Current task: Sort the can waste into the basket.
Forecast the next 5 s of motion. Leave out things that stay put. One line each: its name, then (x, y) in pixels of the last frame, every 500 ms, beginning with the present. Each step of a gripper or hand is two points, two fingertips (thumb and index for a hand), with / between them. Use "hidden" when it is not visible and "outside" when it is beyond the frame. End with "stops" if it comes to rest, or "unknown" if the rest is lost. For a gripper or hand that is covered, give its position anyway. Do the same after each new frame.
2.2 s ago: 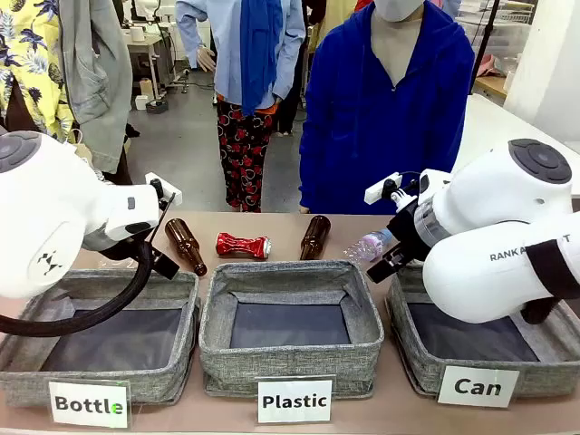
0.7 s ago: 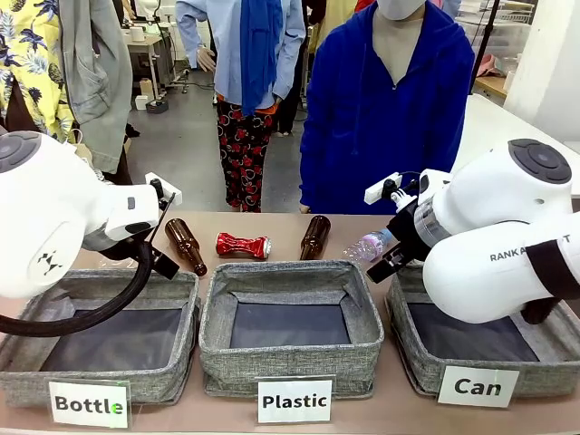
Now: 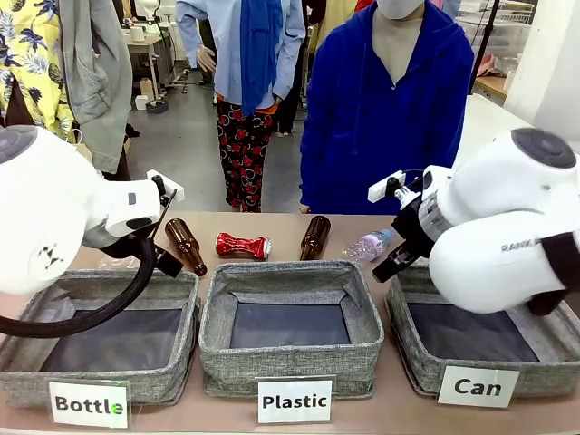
brown glass bottle: (185, 245) (185, 245) (185, 245) (185, 245) (185, 245) (185, 245) (186, 240) (188, 234) (183, 250) (166, 300) (156, 331)
hand on the left: (307, 213)/(304, 217) (309, 213)/(305, 216) (311, 212)/(306, 216) (315, 212)/(310, 216) (300, 196)/(295, 202) (271, 172)/(263, 180) (244, 185)/(230, 192) (218, 209)/(197, 213) (196, 237)/(174, 242) (180, 273)/(165, 284) (184, 252)/(173, 262)
robot's left gripper: (177, 275)/(145, 255) (138, 249)/(108, 251) outside outside outside outside (55, 182)/(36, 202) (152, 220)/(121, 225) outside outside outside
robot's right gripper: (406, 254)/(376, 276) (445, 231)/(414, 225) (556, 212)/(561, 170) outside stops

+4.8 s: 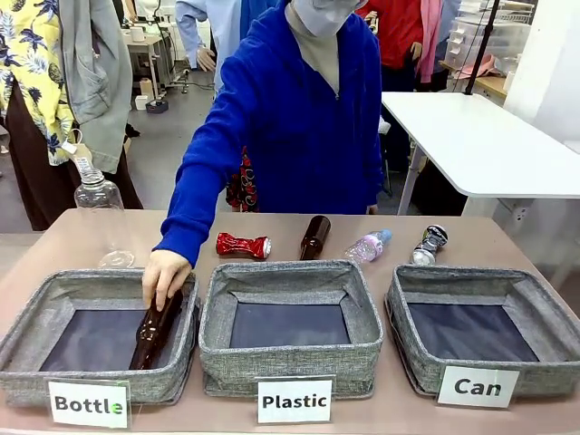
large clear plastic bottle: (104, 220) (104, 220) (104, 220) (104, 220) (104, 220) (104, 220) (104, 220) (114, 217) (140, 198) (233, 187) (289, 266)
hand on the left: (170, 295)/(159, 309) (212, 210)/(201, 216) (272, 211)/(263, 216) outside outside outside (102, 188)/(69, 179) (123, 180)/(97, 177) (160, 157)/(144, 159) (241, 130)/(228, 128) (263, 226)/(257, 238)
robot's left gripper: outside outside outside (94, 237)/(92, 238) (233, 227)/(208, 209) (239, 230)/(215, 209) (217, 226)/(213, 203) (59, 219)/(70, 199) outside outside (71, 184)/(66, 190)

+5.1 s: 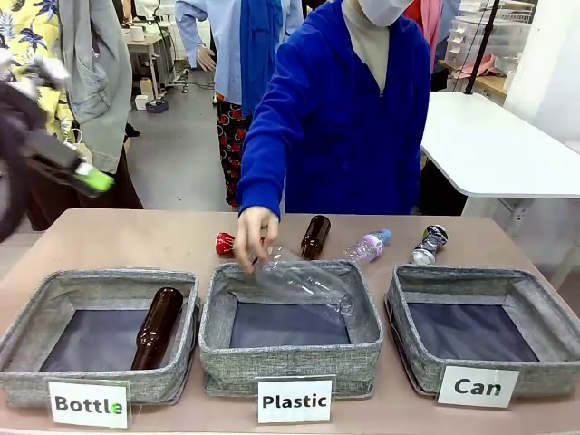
large clear plastic bottle: (300, 282) (294, 291) (287, 301) (285, 305) stops
crushed red can: (243, 246) (243, 246) (243, 246) (243, 246) (243, 246) (243, 246) (243, 246) (243, 246) (234, 232) (222, 214) (194, 197)
small plastic bottle with blue cap: (367, 247) (367, 247) (367, 247) (367, 247) (367, 247) (367, 247) (367, 247) (367, 247) (365, 245) (362, 242) (352, 248)
hand on the left: (267, 246)/(263, 260) outside outside outside outside outside outside (300, 212)/(295, 216) (301, 212)/(296, 215) stops
hand on the right: outside outside outside outside outside outside outside (378, 189)/(375, 196) (372, 197)/(375, 210) (365, 207)/(375, 228) (355, 221)/(368, 250)
robot's left gripper: (101, 187)/(95, 191) (126, 188)/(118, 191) (71, 201)/(63, 204) (172, 200)/(158, 189) (222, 215)/(217, 194) (231, 240)/(236, 216) (237, 262)/(243, 240) (238, 262)/(243, 247) (241, 259)/(242, 253) (238, 251)/(239, 248) (203, 213)/(203, 213)

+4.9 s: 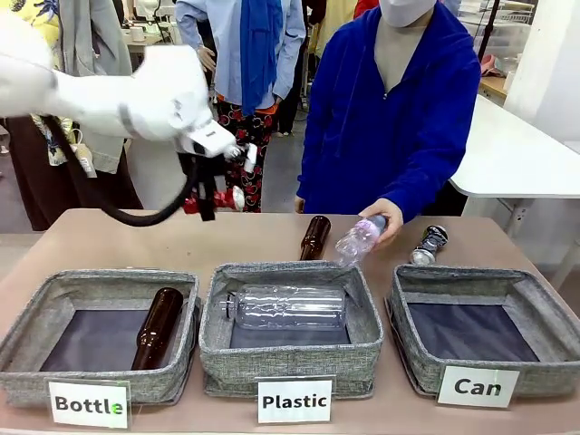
crushed red can: (213, 200) (116, 186) (92, 241) (111, 225) (303, 188) (447, 221) (480, 254) (482, 274) (502, 330) stops
small plastic bottle with blue cap: (360, 240) (320, 280) (314, 341) (294, 338) (294, 343) stops
hand on the left: (302, 210)/(298, 215) (306, 208)/(304, 213) (307, 208)/(304, 213) (311, 208)/(307, 212) (308, 208)/(304, 213) (295, 211)/(290, 215) outside (295, 211)/(289, 215) outside (313, 205)/(306, 212) (329, 224)/(317, 229)
hand on the right: (360, 215)/(375, 242) (333, 246)/(342, 284) (345, 209)/(343, 237) (373, 189)/(372, 196) outside outside outside outside outside outside outside
robot's left gripper: (215, 221)/(215, 221) (125, 214)/(125, 214) (108, 266)/(108, 266) (140, 249)/(140, 249) (348, 202)/(348, 202) (459, 258)/(459, 258) (487, 281)/(482, 268) (485, 283)/(476, 260) (484, 284)/(473, 252) (406, 265)/(395, 236) (231, 228)/(209, 222)
robot's right gripper: outside outside outside outside outside outside outside outside outside outside (575, 245)/outside

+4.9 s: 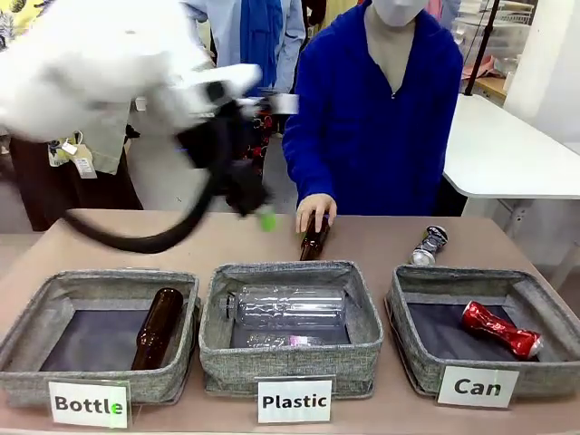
brown glass bottle: (314, 239) (312, 234) (248, 263) (184, 293) (121, 323) (127, 328) stops
hand on the left: (331, 224)/(318, 230) (323, 223)/(314, 225) (265, 248)/(253, 254) (207, 273)/(192, 283) (150, 298)/(130, 312) (181, 250)/(166, 263) (269, 181)/(260, 186) (305, 210)/(302, 215) (299, 210)/(295, 215) (293, 210)/(289, 215) (290, 210)/(286, 215)
robot's left gripper: (271, 229)/(251, 217) (82, 240)/(66, 261) (36, 214)/(23, 249) (41, 217)/(26, 250) outside outside (108, 215)/(86, 241) (157, 234)/(136, 254) (149, 231)/(129, 251) stops
robot's right gripper: outside (538, 252)/(543, 215) (539, 255)/(543, 216) (539, 254)/(544, 216) (539, 254)/(544, 216) (539, 254)/(544, 216) (543, 227)/(515, 210) (518, 218)/(475, 214) (511, 214)/(468, 210) (464, 220)/(424, 213) (459, 236)/(422, 222)

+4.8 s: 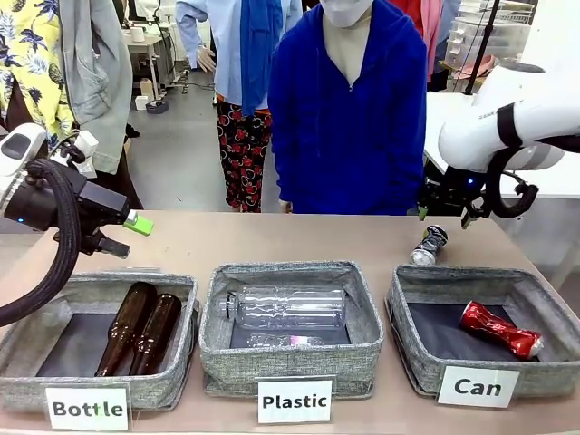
crushed black can: (429, 247) (429, 247) (429, 247) (429, 247) (429, 247) (426, 245) (427, 239) (450, 215) (492, 223) (518, 253) (514, 255)
robot's right gripper: (461, 228)/(422, 219) (455, 233)/(425, 212) (455, 234)/(425, 214) (444, 254)/(411, 238) (436, 254)/(414, 245) (434, 253)/(417, 246) (429, 250)/(423, 247) (444, 213)/(444, 213) (466, 238)/(466, 238) (499, 268)/(499, 268) (485, 257)/(490, 283)

